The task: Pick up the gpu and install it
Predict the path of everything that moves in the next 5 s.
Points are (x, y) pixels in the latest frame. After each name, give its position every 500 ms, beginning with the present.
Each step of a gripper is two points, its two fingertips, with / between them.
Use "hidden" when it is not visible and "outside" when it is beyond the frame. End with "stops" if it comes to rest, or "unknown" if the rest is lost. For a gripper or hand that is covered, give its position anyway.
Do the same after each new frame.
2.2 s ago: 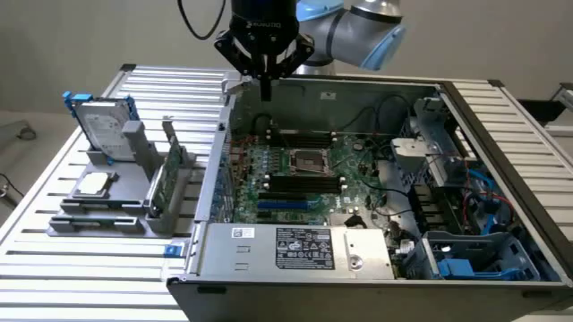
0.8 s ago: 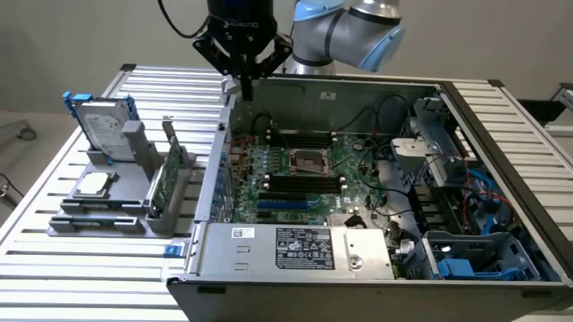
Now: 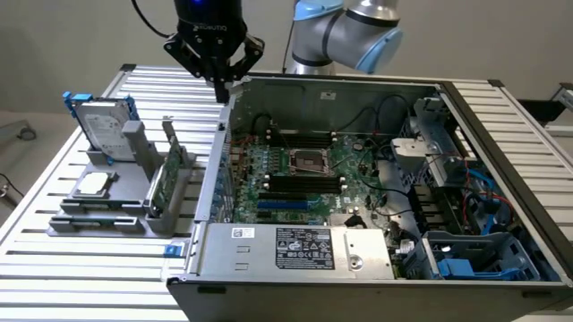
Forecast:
gripper: (224, 100)/(224, 100) (209, 102)/(209, 102) (196, 105)/(196, 105) (189, 107)/(188, 107) (181, 109)/(180, 109) (170, 112)/(170, 112) (156, 116)/(156, 116) (150, 118)/(150, 118) stops

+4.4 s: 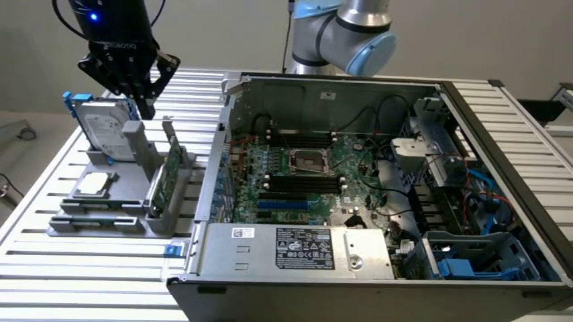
gripper: (150, 118)/(150, 118) (151, 118)/(149, 118) (156, 118)/(143, 118) (156, 121)/(139, 121) (154, 126)/(137, 125) (154, 131)/(137, 131) (155, 136)/(138, 136) (156, 142)/(140, 141) (158, 146)/(141, 147) (159, 151)/(143, 151) (161, 155)/(144, 156)

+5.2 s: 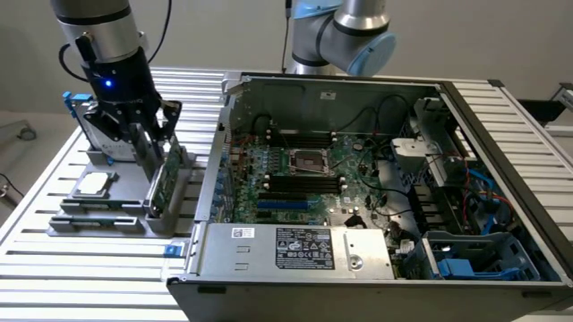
gripper: (161, 156)/(145, 157) (162, 161)/(146, 162) (164, 167)/(148, 168) (167, 171)/(151, 172) (168, 174)/(153, 175) (169, 174)/(154, 175) stops

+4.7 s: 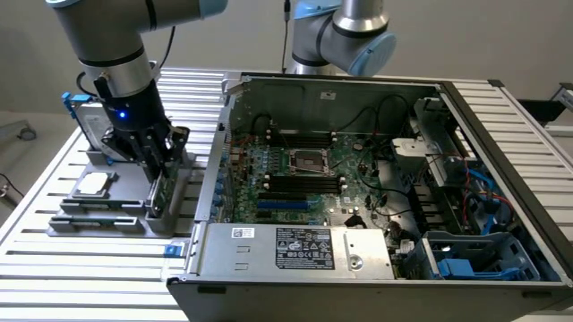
green graphics card: (165, 177) (164, 175) (162, 173) (161, 170) (160, 168) (157, 162) (154, 152) (150, 142) (157, 132) (165, 123) (178, 112)
gripper: (169, 175)/(157, 175) (167, 175)/(158, 175) (167, 175)/(158, 175) (167, 174)/(158, 174) (164, 166)/(154, 166) (160, 157)/(151, 157) (157, 147)/(147, 147) (155, 136)/(145, 137) (159, 125)/(148, 125) (170, 113)/(159, 113) (182, 101)/(171, 101)

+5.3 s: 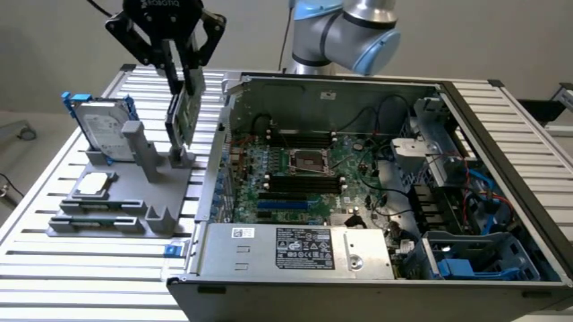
green graphics card: (185, 105) (199, 100) (214, 97) (231, 99) (248, 104) (266, 109) (283, 114) (300, 120) (312, 126) (319, 130) (319, 130)
gripper: (190, 93)/(178, 93) (204, 85)/(192, 85) (221, 86)/(209, 86) (238, 88)/(226, 88) (255, 90)/(243, 90) (271, 95)/(260, 95) (288, 100)/(276, 100) (303, 106)/(292, 106) (318, 111)/(307, 111) (322, 114)/(311, 114) (322, 114)/(311, 114)

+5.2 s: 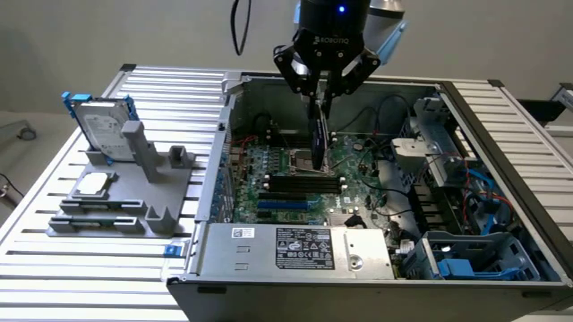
gripper: (322, 114)/(311, 114) (322, 114)/(311, 114) (322, 114)/(311, 114) (322, 116)/(311, 116) (322, 118)/(311, 119) (321, 120)/(311, 122) (321, 122)/(311, 125) (321, 124)/(312, 127) (320, 126)/(312, 129) stops

